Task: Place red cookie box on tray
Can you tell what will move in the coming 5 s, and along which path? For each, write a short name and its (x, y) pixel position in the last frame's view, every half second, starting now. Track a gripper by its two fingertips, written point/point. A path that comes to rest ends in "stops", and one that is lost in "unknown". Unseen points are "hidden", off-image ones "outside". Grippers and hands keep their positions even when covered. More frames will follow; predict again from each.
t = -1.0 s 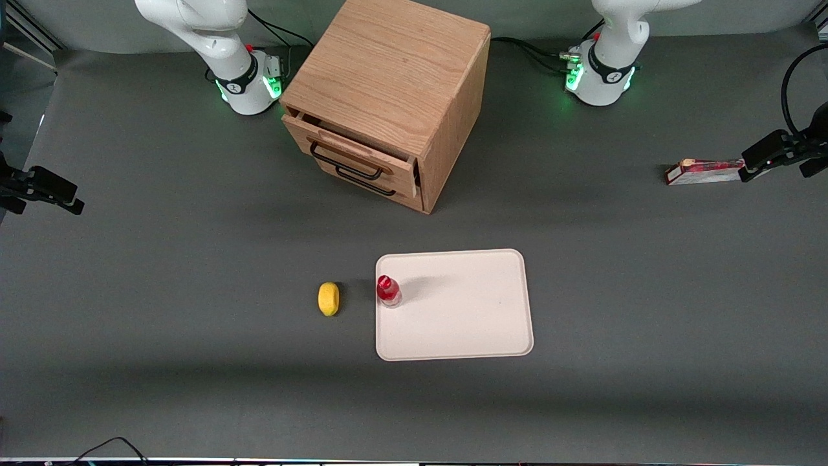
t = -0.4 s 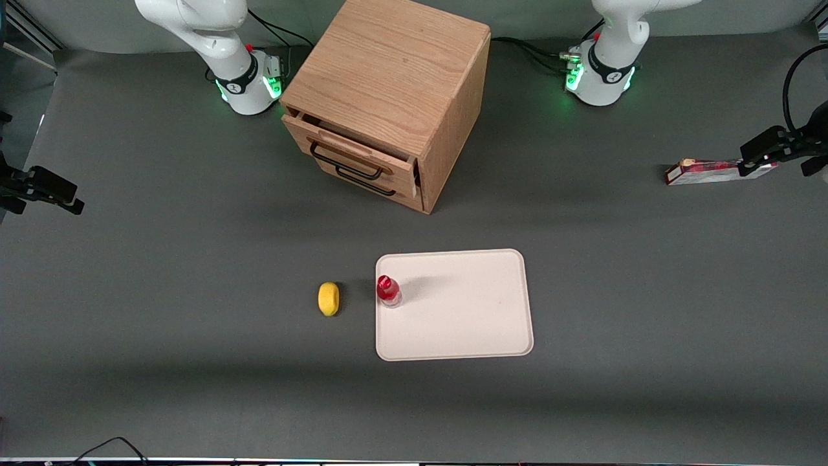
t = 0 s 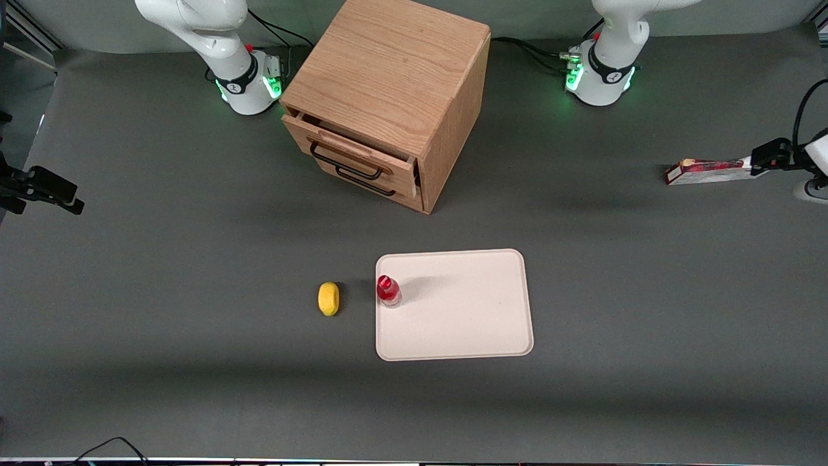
red cookie box: (721, 170) (721, 170) (721, 170) (721, 170) (721, 170) (718, 167) (718, 176) (732, 203) (662, 238) (592, 273) (541, 295)
gripper: (756, 170)/(814, 181) (791, 156)/outside (765, 151)/(780, 186) (737, 144)/(746, 177) (722, 149)/(732, 179) (713, 162)/(716, 172) (719, 171)/(720, 174) (735, 197)/(738, 201) (707, 229)/(711, 231) (599, 272)/(603, 272) (531, 304)/(535, 304)

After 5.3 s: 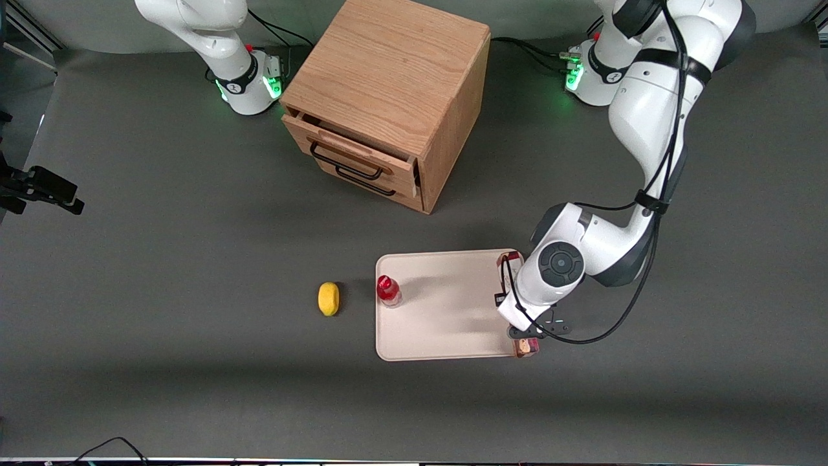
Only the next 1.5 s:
gripper: (517, 305)/(520, 304) (512, 300)/(518, 299) (520, 314)/(552, 309) (615, 283)/(661, 276)

